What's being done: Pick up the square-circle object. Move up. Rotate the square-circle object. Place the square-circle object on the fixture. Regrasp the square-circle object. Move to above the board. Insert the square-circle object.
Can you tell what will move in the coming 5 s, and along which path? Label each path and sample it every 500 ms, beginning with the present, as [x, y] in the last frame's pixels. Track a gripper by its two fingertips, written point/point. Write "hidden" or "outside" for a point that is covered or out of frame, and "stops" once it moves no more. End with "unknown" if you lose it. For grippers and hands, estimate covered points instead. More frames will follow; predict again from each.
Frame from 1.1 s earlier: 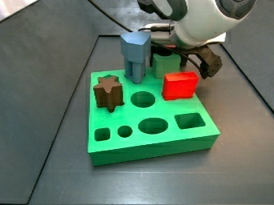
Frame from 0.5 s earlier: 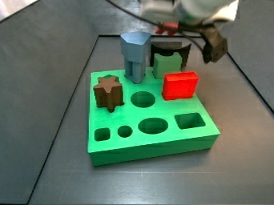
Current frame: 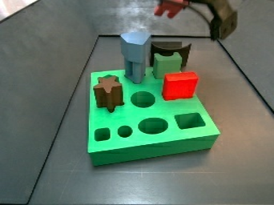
red two-pronged square-circle object: [171, 5] hidden hidden hidden hidden hidden hidden [125, 0] [115, 41] [104, 82] [114, 109]
gripper: [178, 7]/[165, 5] outside outside outside outside outside outside outside [129, 42]/[98, 43] [122, 84]/[94, 87] [129, 107]/[105, 110]

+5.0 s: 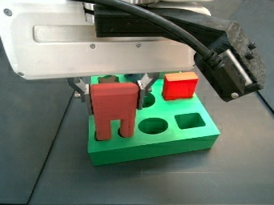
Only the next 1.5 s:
red two-pronged square-circle object: [114, 109] [110, 104] [110, 109] [118, 114]
gripper: [129, 107]/[105, 110] [124, 102]/[100, 104] [124, 106]/[100, 108] [131, 121]/[109, 124]

